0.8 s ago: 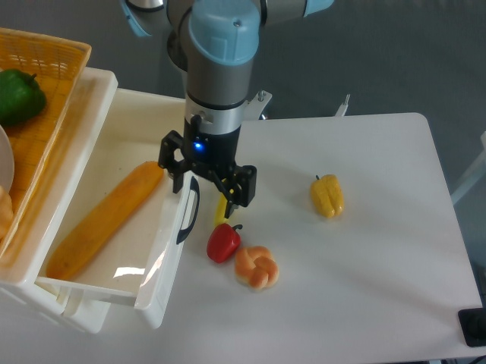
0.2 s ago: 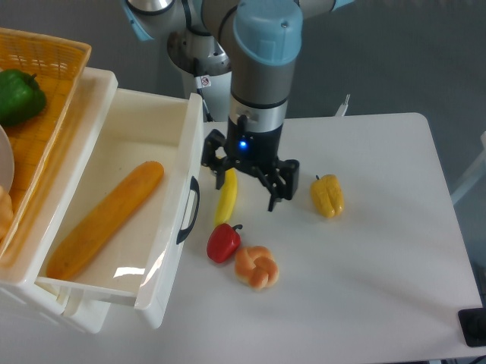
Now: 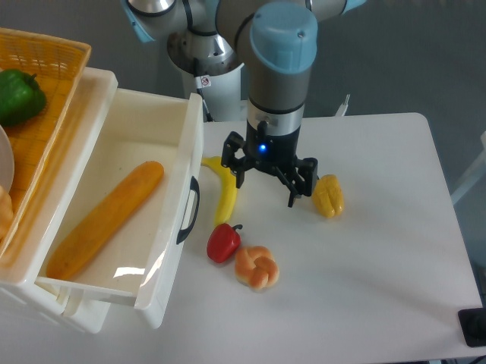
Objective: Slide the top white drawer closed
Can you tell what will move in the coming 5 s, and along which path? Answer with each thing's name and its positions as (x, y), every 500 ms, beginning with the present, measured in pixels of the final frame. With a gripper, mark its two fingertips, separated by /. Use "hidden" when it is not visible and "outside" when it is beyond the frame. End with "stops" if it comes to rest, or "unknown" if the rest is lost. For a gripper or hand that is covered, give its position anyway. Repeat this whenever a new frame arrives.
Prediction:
white drawer with black handle: (121, 203) (121, 203) (121, 203) (121, 203) (121, 203) (121, 203) (121, 203) (121, 203) (118, 203) (108, 201) (93, 200)
long orange baguette: (106, 220) (106, 220) (106, 220) (106, 220) (106, 220) (106, 220) (106, 220) (105, 220) (102, 220) (93, 218) (79, 217)
gripper: (291, 202)/(243, 184) (310, 204)/(264, 190) (328, 197)/(283, 194) (312, 217)/(268, 211) (289, 237)/(245, 228) (274, 242)/(231, 232) (261, 244)/(218, 234) (254, 243)/(211, 232) (250, 242)/(207, 230) (239, 242)/(196, 229) (225, 243)/(182, 229)

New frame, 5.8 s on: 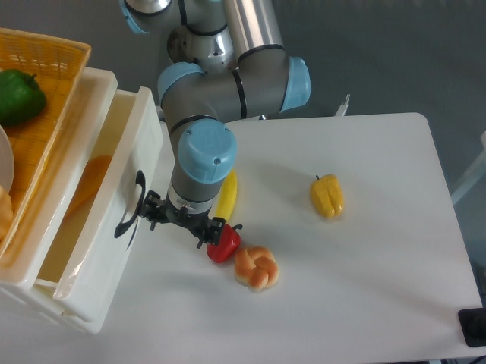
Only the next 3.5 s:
white drawer with black handle: (70, 198) (64, 197) (60, 196) (58, 196) stops
gripper: (198, 243)/(155, 227) (191, 242)/(149, 226) (187, 241)/(144, 225) (186, 240)/(142, 224) (183, 240)/(139, 225) (182, 240)/(139, 225) (189, 242)/(145, 228) (265, 239)/(221, 221)

